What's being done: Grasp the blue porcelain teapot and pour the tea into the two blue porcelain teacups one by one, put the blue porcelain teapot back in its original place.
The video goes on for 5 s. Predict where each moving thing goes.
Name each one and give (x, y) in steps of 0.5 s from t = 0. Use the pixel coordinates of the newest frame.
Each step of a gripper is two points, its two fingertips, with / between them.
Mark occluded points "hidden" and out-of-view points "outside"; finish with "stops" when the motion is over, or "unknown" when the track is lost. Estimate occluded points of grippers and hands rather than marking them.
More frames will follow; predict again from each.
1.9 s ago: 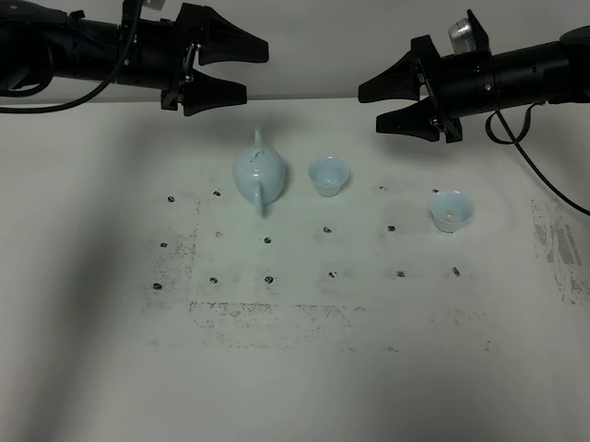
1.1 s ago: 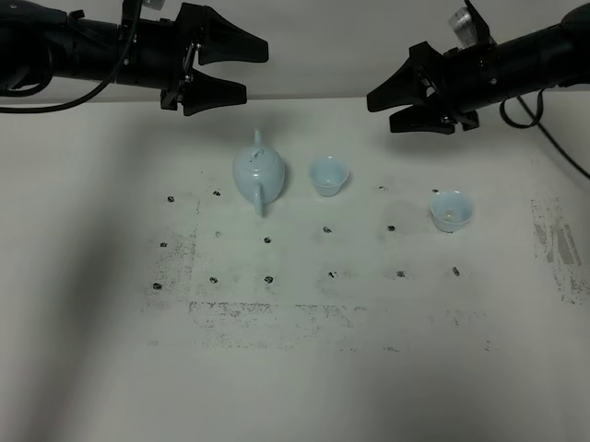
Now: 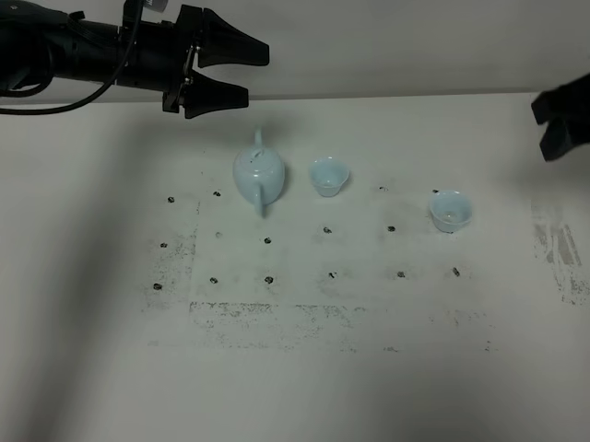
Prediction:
left gripper: (269, 55)/(248, 98) (269, 56)/(249, 98) (269, 57)/(249, 98) (269, 59)/(250, 100) (268, 59)/(248, 100) (221, 58)/(179, 86) (216, 63)/(166, 82) (213, 67)/(156, 80) (210, 65)/(153, 77) (200, 55)/(140, 64) (208, 71)/(145, 77)

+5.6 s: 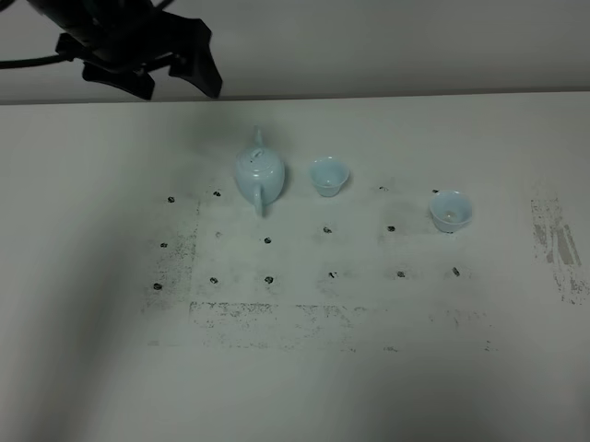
left gripper: (218, 91)/(151, 93) (254, 149)/(185, 143) (266, 193)/(200, 185) (276, 193)/(212, 187) (288, 181)/(225, 176) (292, 191)/(230, 186) (291, 201)/(232, 198) (289, 204)/(234, 203) (288, 209)/(235, 208) (287, 211)/(235, 210) (282, 209)/(234, 208)

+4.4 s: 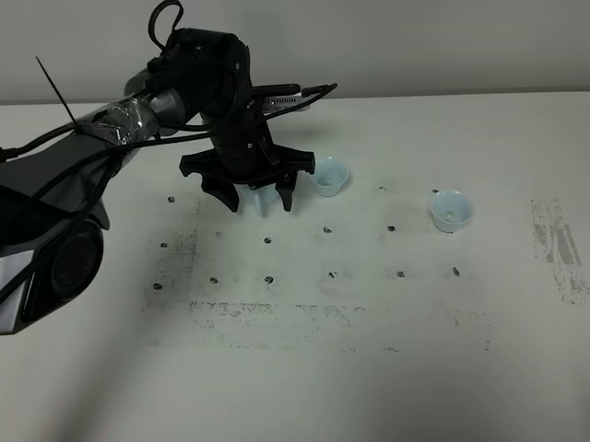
blue porcelain teapot: (259, 173) (259, 173) (259, 173) (259, 173) (259, 173) (259, 173) (260, 173) (262, 173) (258, 169) (255, 159) (262, 146)
left gripper: (288, 211)/(235, 211) (284, 210)/(233, 209) (278, 208)/(236, 207) (273, 206)/(239, 206) (268, 203)/(242, 203) (266, 204)/(243, 204) (261, 205)/(246, 205) (256, 204)/(245, 204) (249, 194)/(238, 192) (240, 175)/(230, 171) (241, 158)/(231, 153)

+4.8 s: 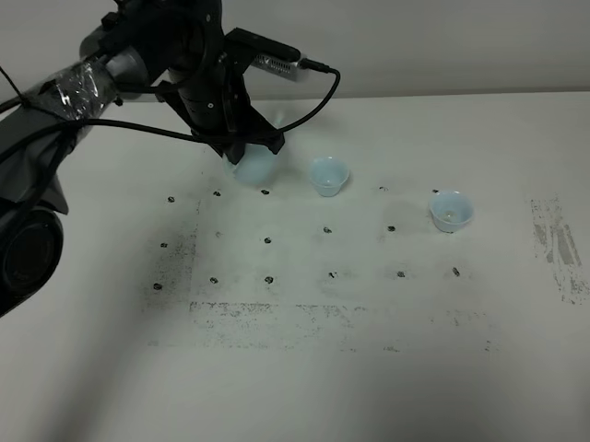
blue porcelain teapot: (254, 153) (276, 135) (305, 126) (360, 143) (373, 173) (385, 167) (384, 158) (382, 154) (371, 147) (402, 153) (409, 174)
left gripper: (235, 164)/(225, 158) (250, 149)/(241, 145) (273, 140)/(264, 138) (321, 150)/(314, 153) (338, 173)/(331, 179) (353, 166)/(345, 173) (351, 160)/(344, 166) (350, 157)/(343, 163) (341, 149)/(334, 155) (368, 154)/(360, 161) (376, 174)/(369, 180)

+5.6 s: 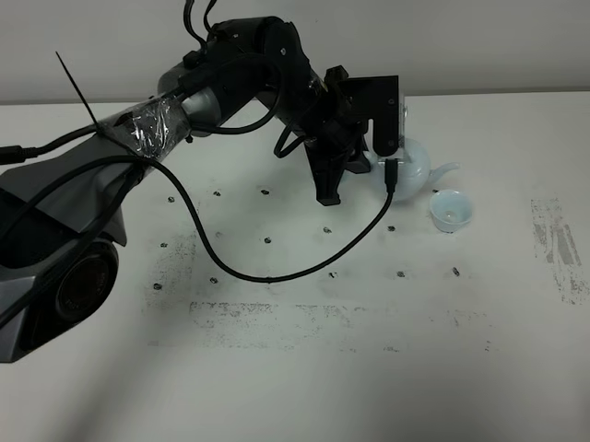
blue porcelain teapot: (400, 169) (400, 166) (409, 155) (407, 170) (409, 168) (410, 169) (410, 169) (412, 165) (413, 164) (414, 157) (414, 152)
left gripper: (369, 165)/(363, 171) (369, 159)/(364, 166) (379, 144)/(373, 151) (377, 155)/(372, 162) (381, 150)/(375, 157) (382, 149)/(377, 156) (383, 148)/(378, 154) (386, 143)/(381, 149) (389, 140)/(384, 146) (391, 133)/(386, 139) (391, 128)/(386, 134)

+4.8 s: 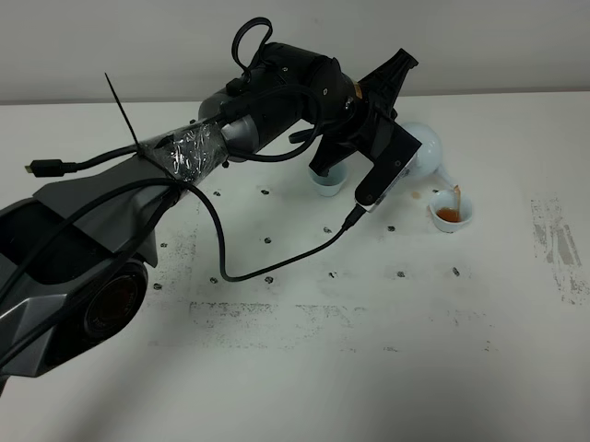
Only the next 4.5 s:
blue porcelain teapot: (415, 152) (413, 152) (413, 151) (413, 151) (414, 151) (414, 150) (410, 145) (401, 190) (400, 205) (401, 209)
left gripper: (392, 128)/(386, 134) (390, 128)/(385, 134) (390, 127)/(384, 134) (390, 127)/(385, 134) (391, 127)/(386, 134) (389, 132)/(383, 138) (382, 141)/(375, 148) (368, 187)/(361, 193) (366, 202)/(359, 208) (367, 206)/(360, 213)

